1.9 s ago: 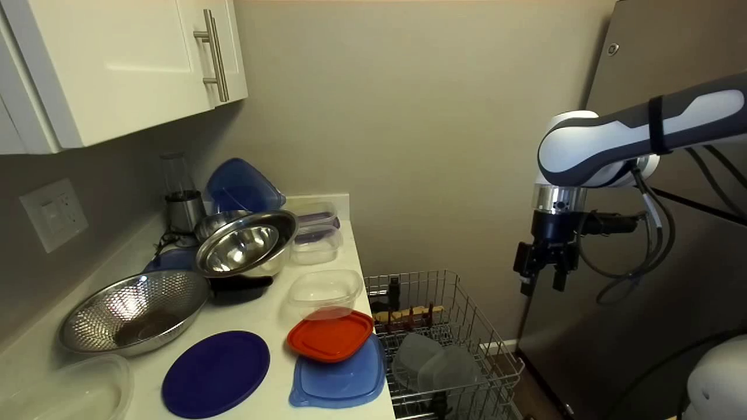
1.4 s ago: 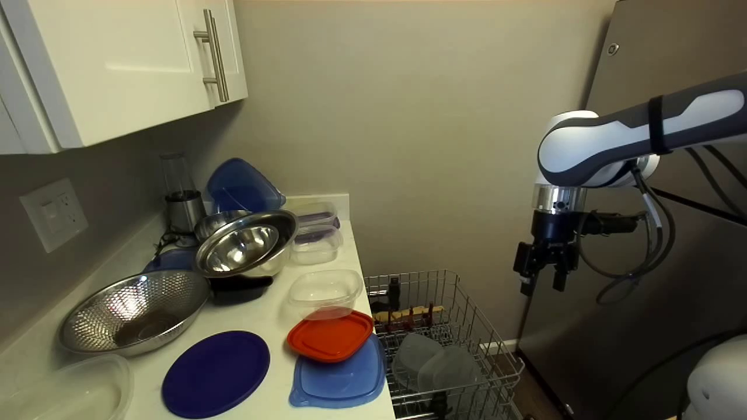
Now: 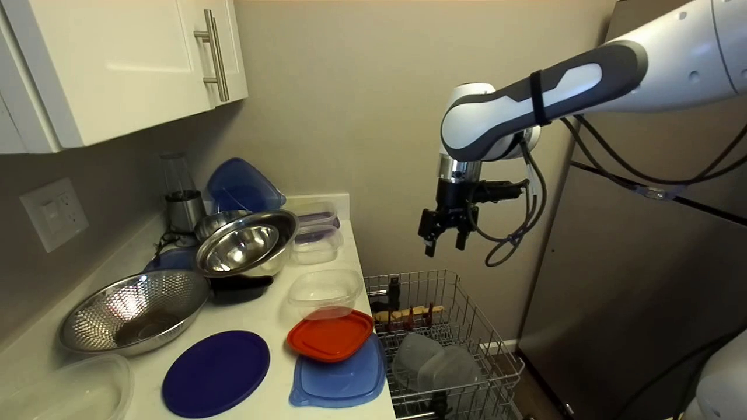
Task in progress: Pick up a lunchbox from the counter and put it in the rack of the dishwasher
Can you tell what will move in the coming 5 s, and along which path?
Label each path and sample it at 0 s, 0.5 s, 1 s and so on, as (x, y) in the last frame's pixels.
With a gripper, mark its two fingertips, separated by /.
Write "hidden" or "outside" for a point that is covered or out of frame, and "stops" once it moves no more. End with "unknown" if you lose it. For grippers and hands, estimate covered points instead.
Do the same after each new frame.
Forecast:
clear plastic lunchbox: (324, 294) (324, 294) (324, 294) (324, 294) (324, 294) (324, 294) (324, 294) (316, 294) (309, 292) (304, 291) (302, 289)
gripper: (460, 249)/(432, 255) (421, 257)/(391, 251) (411, 265)/(383, 250) (409, 264)/(382, 250) (398, 282)/(375, 264) (379, 287)/(364, 266) (360, 290)/(348, 267) (352, 283)/(344, 256) (348, 280)/(342, 251) (343, 280)/(337, 252) (336, 280)/(328, 253)

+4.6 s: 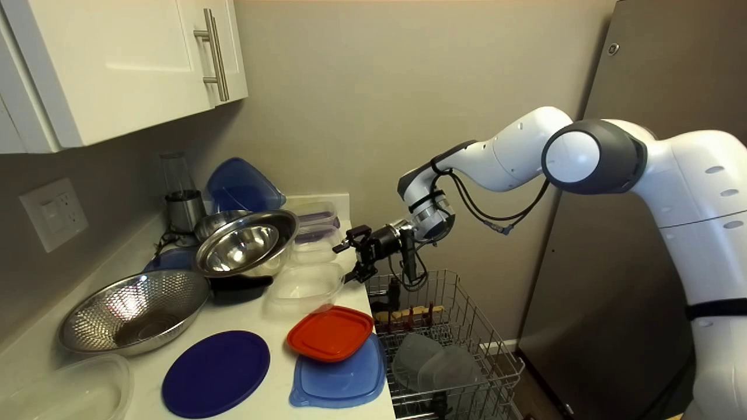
clear plastic lunchbox: (303, 291) (301, 289) (299, 287) (298, 286) (309, 285) (347, 267) (367, 275) (387, 283) (407, 290) (415, 287) (416, 287)
gripper: (342, 282)/(335, 254) (336, 279)/(328, 252) (331, 274)/(327, 258) (330, 268)/(329, 265) (341, 270)/(339, 266) (375, 246)/(373, 243) (403, 234)/(401, 232) (405, 254)/(402, 254) (409, 263)/(405, 265) stops

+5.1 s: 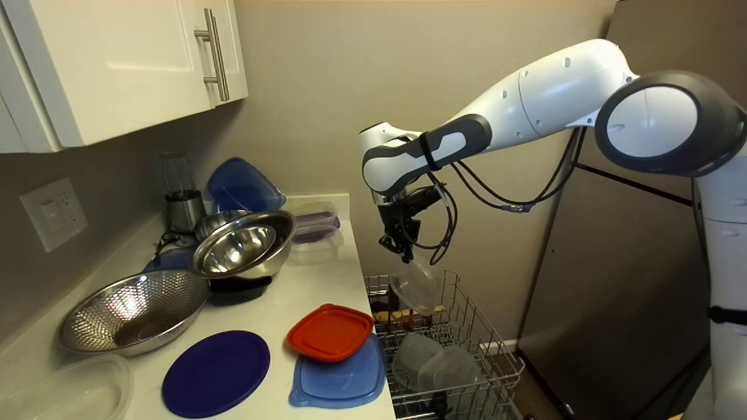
clear plastic lunchbox: (416, 287) (414, 286) (403, 286) (407, 281) (406, 279) (405, 278) (407, 278) (413, 280) (437, 288) (450, 288) (449, 284)
gripper: (410, 259)/(407, 261) (408, 259)/(405, 261) (401, 267)/(399, 269) (408, 264)/(406, 267) (409, 265)/(408, 268) (409, 266)/(408, 269) (409, 266)/(408, 269) (415, 268)/(414, 272) (449, 279)/(448, 283) (457, 281)/(456, 284) (455, 275)/(455, 278)

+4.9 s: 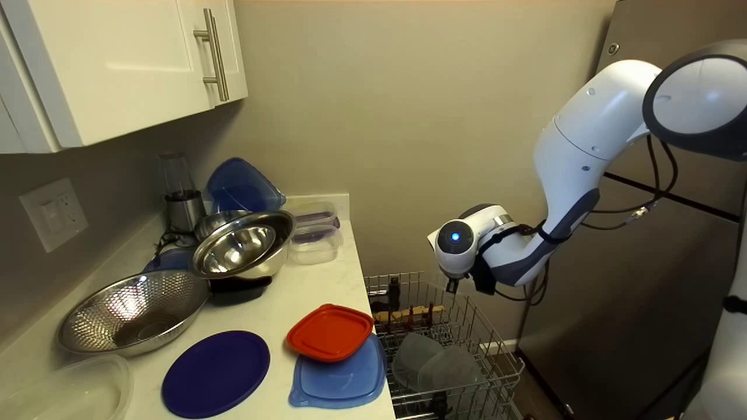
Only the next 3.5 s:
clear plastic lunchbox: (449, 284) (449, 284) (446, 291) (442, 304) (436, 309) (436, 323) (442, 328) (443, 333)
gripper: (456, 275)/(455, 278) (455, 275)/(454, 278) (454, 281)/(453, 284) (450, 296)/(449, 299) (441, 293)/(441, 296) (438, 311)/(439, 314) (446, 313)/(447, 316) (446, 307)/(450, 320)

